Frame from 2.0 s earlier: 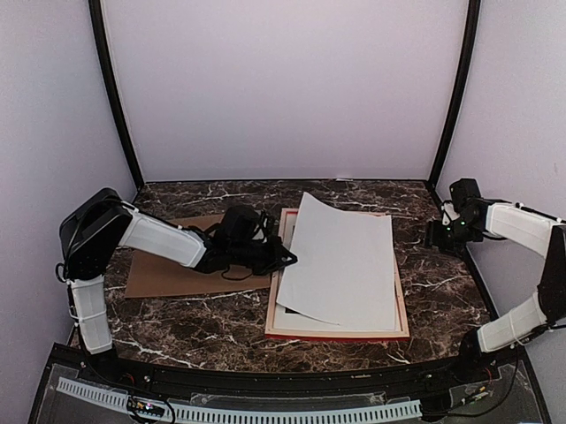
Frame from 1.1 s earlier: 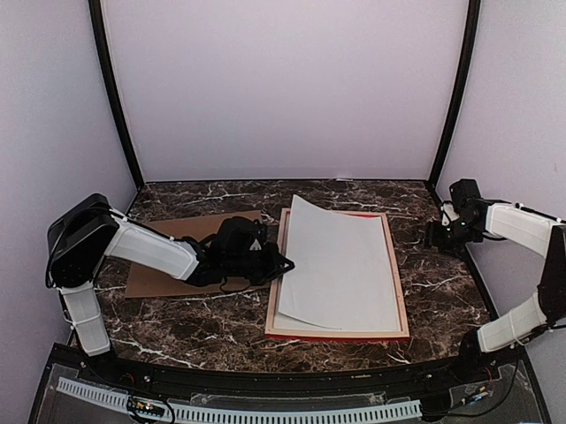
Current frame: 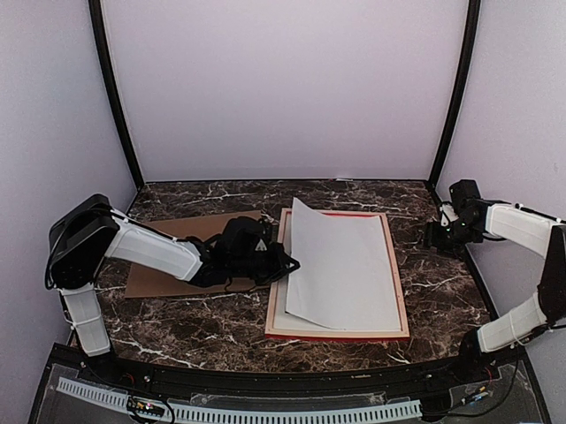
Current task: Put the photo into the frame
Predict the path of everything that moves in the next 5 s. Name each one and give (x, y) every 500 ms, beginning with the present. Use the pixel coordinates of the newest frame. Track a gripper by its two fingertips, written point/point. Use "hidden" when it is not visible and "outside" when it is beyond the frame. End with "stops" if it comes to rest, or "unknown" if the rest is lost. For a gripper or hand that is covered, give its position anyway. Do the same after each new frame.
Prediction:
robot's left gripper: (296, 264)/(297, 264) (298, 266)/(299, 265) (296, 267)/(301, 264) (291, 270)/(303, 265) (281, 267)/(298, 262) (268, 262)/(289, 259) (240, 238)/(264, 237) (209, 234)/(232, 231) (162, 229)/(186, 223) (130, 238)/(153, 226) (127, 248)/(150, 235)
robot's right gripper: (418, 245)/(437, 251) (417, 245)/(436, 251) (417, 245)/(436, 251) (416, 245)/(435, 252) (414, 246)/(434, 252) (401, 249)/(421, 254) (391, 261)/(408, 264) (393, 263)/(402, 264) (384, 246)/(405, 246) (291, 243)/(314, 238) (249, 265)/(271, 259)

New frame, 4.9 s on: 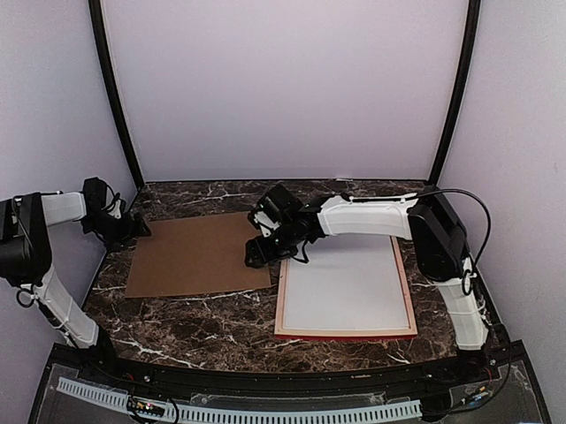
brown backing board: (200, 254) (200, 254) (200, 254) (202, 254) (204, 250) (202, 235) (198, 230) (196, 230) (191, 226) (190, 207) (195, 194)
robot's left gripper: (127, 247)/(150, 233) (126, 254)/(149, 241) (127, 263)/(151, 251) (134, 262)/(154, 249) (136, 256)/(149, 245) (134, 221)/(143, 210) (142, 221)/(148, 210) (139, 219)/(143, 213) (136, 211)/(137, 210) (129, 192)/(130, 191) (134, 182)/(134, 181)
robot's right gripper: (248, 264)/(270, 257) (254, 267)/(278, 261) (256, 267)/(279, 262) (250, 270)/(271, 266) (254, 267)/(276, 265) (256, 268)/(277, 265) (252, 272)/(270, 269) (250, 273)/(268, 270) (252, 273)/(272, 265) (218, 272)/(240, 248) (180, 261)/(201, 228)

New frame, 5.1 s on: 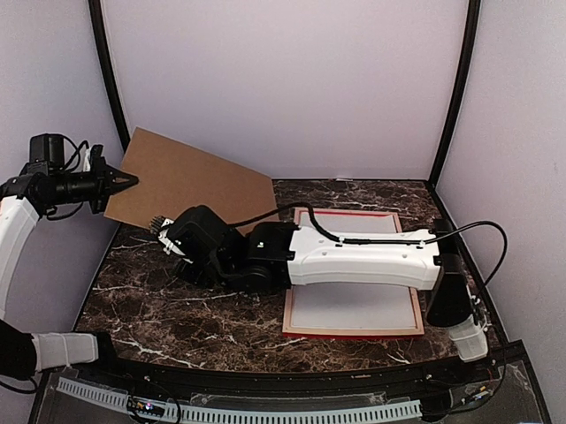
brown backing board: (196, 192) (200, 197) (199, 210) (212, 207) (246, 178) (305, 164) (353, 201) (378, 177) (388, 172) (387, 177) (385, 181)
robot's left gripper: (136, 181)/(137, 180) (141, 188)/(141, 186) (141, 193)/(143, 188) (134, 184)/(143, 159) (115, 156)/(129, 132) (127, 180)/(142, 159) (196, 216)/(220, 209) (258, 251)/(282, 254) (279, 259)/(300, 263) (283, 260)/(299, 264) (284, 262)/(297, 264)
robot's right gripper: (185, 263)/(203, 231) (195, 245)/(204, 226) (199, 240)/(201, 237) (210, 233)/(211, 232) (257, 179)/(258, 178) (343, 145)/(345, 145) (397, 177)/(398, 178) (427, 158)/(427, 159) (437, 155)/(437, 156) (435, 163)/(435, 164) (435, 164)/(435, 165)

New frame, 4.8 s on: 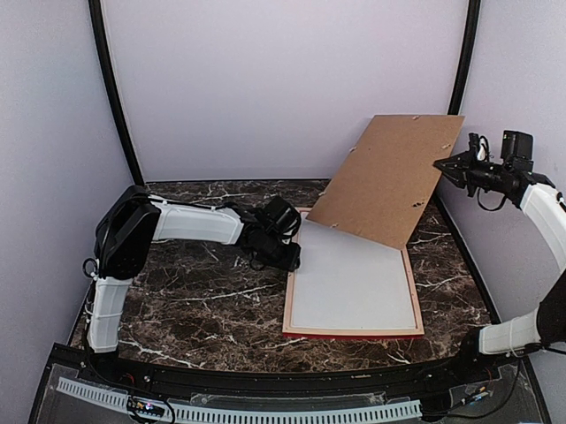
white photo sheet: (351, 272) (346, 273) (315, 283) (284, 282) stops
red-edged wooden picture frame: (351, 272) (346, 273) (315, 283) (284, 283) stops
brown backing board: (386, 179) (384, 184) (374, 192) (337, 222) (315, 249) (298, 263) (292, 267) (289, 271) (288, 273) stops
robot's left gripper: (284, 262)/(297, 265) (283, 262)/(291, 263) (250, 270)/(257, 270) (220, 278)/(226, 278) (210, 248)/(231, 244) (198, 235)/(221, 232) (202, 240)/(229, 239) stops
robot's right gripper: (435, 164)/(435, 165) (434, 167)/(434, 168) (423, 175)/(424, 176) (387, 194)/(388, 195) (365, 215)/(365, 216) (347, 229)/(347, 229) (340, 235)/(340, 236) (336, 240)/(336, 241) (335, 242)/(335, 243) (334, 245)/(335, 246) (332, 246)/(333, 247)

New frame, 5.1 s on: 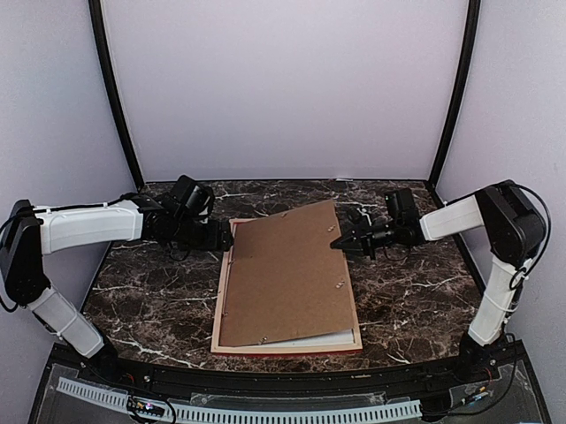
robot's left gripper: (202, 242)/(232, 241) (209, 247)/(238, 247) (215, 257)/(244, 257) (214, 260)/(243, 260) (214, 265)/(243, 264) (216, 269)/(245, 268) (214, 268)/(243, 268) (211, 268)/(240, 269) (208, 268)/(238, 270) (206, 266)/(236, 269) (209, 249)/(238, 254)
robot's right gripper: (332, 247)/(332, 247) (330, 247)/(331, 247) (330, 248)/(331, 248) (330, 250)/(332, 254) (330, 257)/(334, 261) (325, 255)/(336, 264) (323, 255)/(337, 262) (324, 256)/(340, 262) (323, 257)/(339, 262) (323, 253)/(340, 256) (334, 254)/(351, 254)

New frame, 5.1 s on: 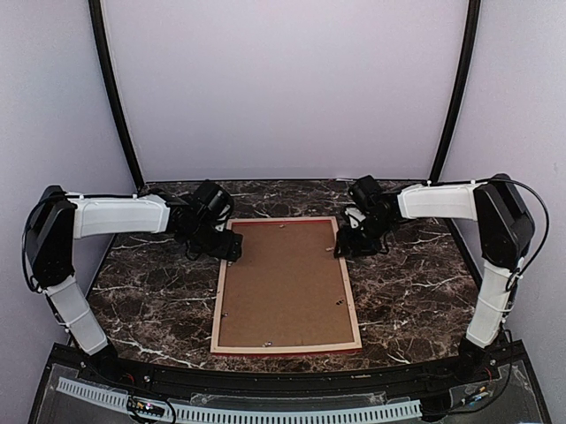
robot's left gripper: (211, 248)/(239, 254) (213, 252)/(239, 259) (211, 255)/(235, 262) (218, 260)/(236, 265) (221, 260)/(234, 264) (221, 261)/(232, 264) (222, 261)/(230, 263) (217, 256)/(238, 262) (215, 284)/(238, 295) (214, 306)/(234, 318) (215, 311)/(230, 319)
robot's right gripper: (335, 255)/(352, 255) (338, 264)/(350, 264) (340, 266)/(346, 266) stops

